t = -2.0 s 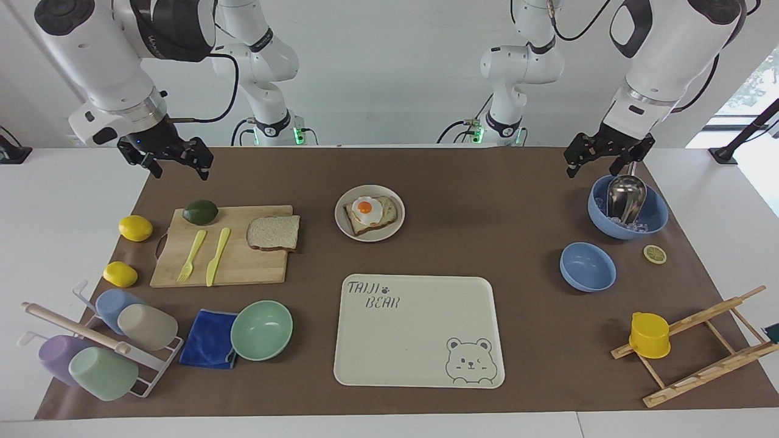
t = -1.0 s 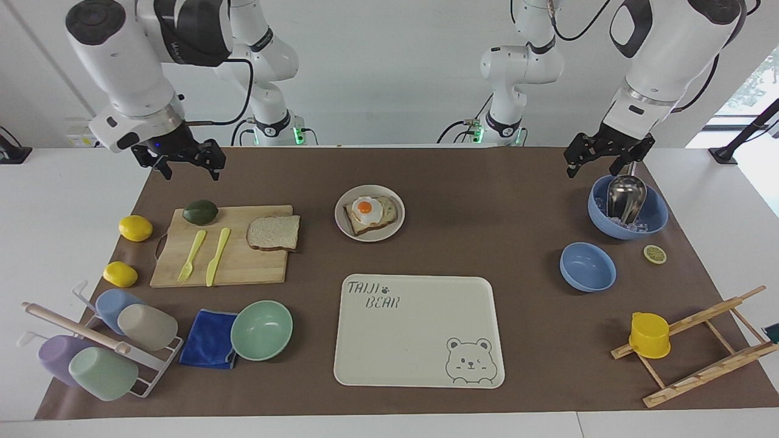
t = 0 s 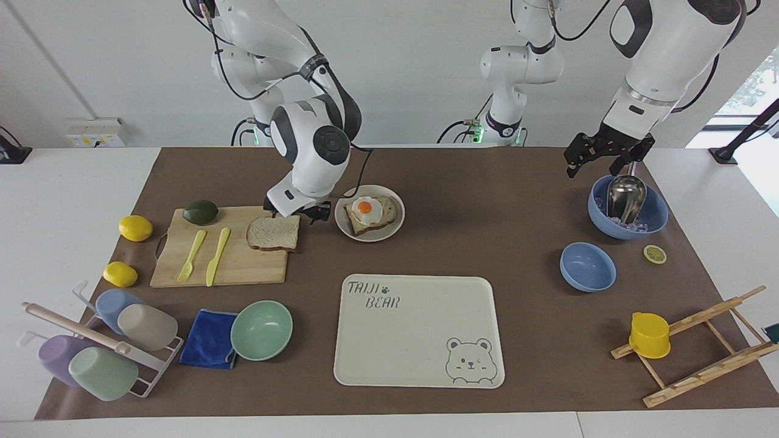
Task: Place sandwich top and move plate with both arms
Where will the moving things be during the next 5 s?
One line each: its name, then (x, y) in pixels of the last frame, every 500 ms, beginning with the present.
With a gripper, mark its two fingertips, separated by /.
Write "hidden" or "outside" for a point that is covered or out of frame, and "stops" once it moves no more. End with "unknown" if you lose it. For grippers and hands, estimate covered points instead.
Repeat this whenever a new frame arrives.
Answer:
plain bread slice: (273, 232) (273, 232) (273, 232) (273, 232) (267, 234) (274, 234) (300, 227) (316, 215) (337, 208) (357, 209) (358, 210)
robot's right gripper: (276, 215)/(310, 222) (280, 224)/(311, 230) (279, 224)/(310, 231) (271, 224)/(300, 230) (278, 227)/(285, 228) (284, 224)/(288, 224) (303, 215)/(306, 216) (318, 201)/(322, 201) (337, 192)/(341, 193) (359, 194)/(363, 194) (364, 198)/(367, 199)

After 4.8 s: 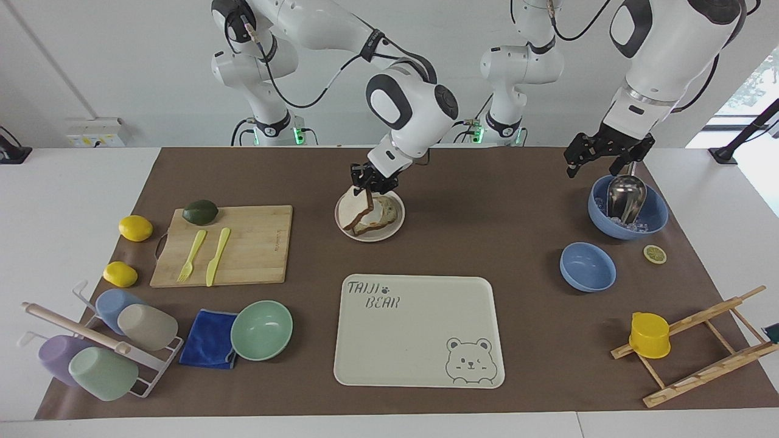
robot's left gripper: (573, 174)/(612, 172) (573, 174)/(612, 172) (573, 174)/(612, 172) (573, 174)/(612, 172) (571, 174)/(611, 172) (571, 174)/(610, 171) (529, 187)/(566, 184) (466, 207)/(500, 204) (423, 218)/(454, 218) (403, 216)/(431, 218) (394, 209)/(416, 212)
robot's right gripper: (356, 194)/(359, 194) (370, 202)/(373, 202) (372, 198)/(395, 201) (351, 182)/(387, 189) (230, 159)/(271, 167) (198, 167)/(240, 172) (190, 171)/(231, 176) (199, 169)/(241, 172) (193, 168)/(233, 172) (180, 172)/(220, 177) (176, 176)/(217, 177)

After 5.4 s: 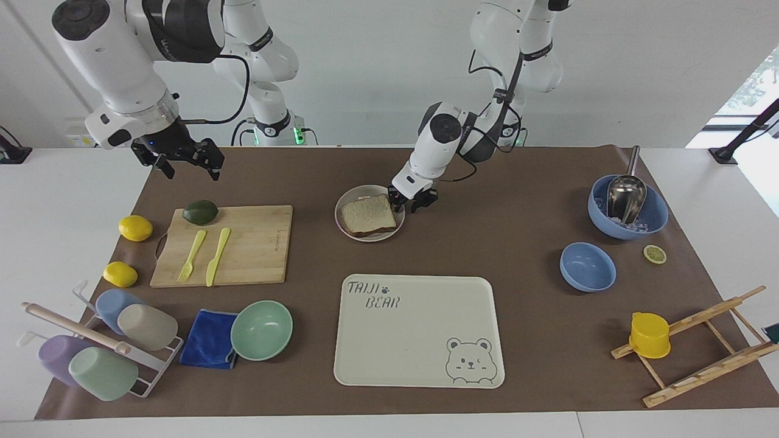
plain bread slice: (368, 214) (367, 214) (365, 212) (370, 216) (387, 230) (410, 262) (416, 300) (421, 320) stops
round white plate: (370, 213) (370, 213) (368, 211) (373, 214) (390, 227) (409, 258) (414, 294) (419, 315) stops
bread slice with fried egg: (371, 214) (371, 214) (369, 213) (374, 217) (390, 230) (411, 261) (415, 297) (419, 318) stops
robot's left gripper: (395, 209)/(410, 210) (397, 208)/(401, 208) (397, 207)/(399, 207) (401, 207)/(402, 207) (420, 214)/(421, 214) (453, 242)/(454, 241) (449, 281)/(450, 281) (452, 296)/(453, 295) (452, 298)/(453, 298) (454, 304)/(472, 297) (509, 289)/(536, 276)

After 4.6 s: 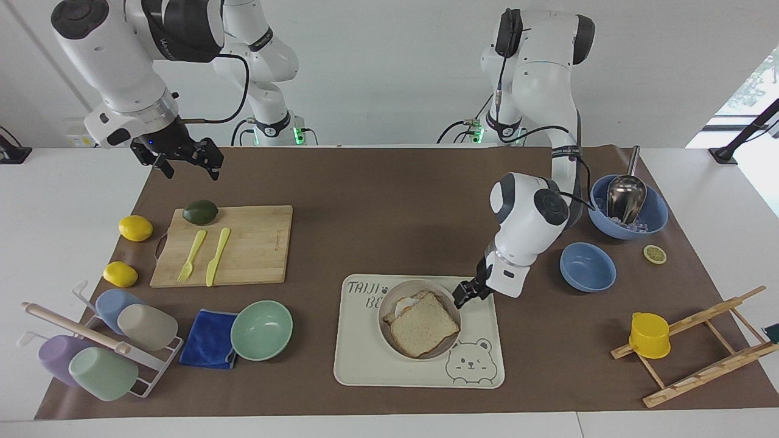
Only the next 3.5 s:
robot's left gripper: (460, 305)/(481, 297) (516, 283)/(544, 271) (542, 260)/(572, 246) (574, 194)/(609, 186) (569, 154)/(606, 148) (559, 169)/(595, 164) (569, 160)/(607, 156) (568, 162)/(607, 159)

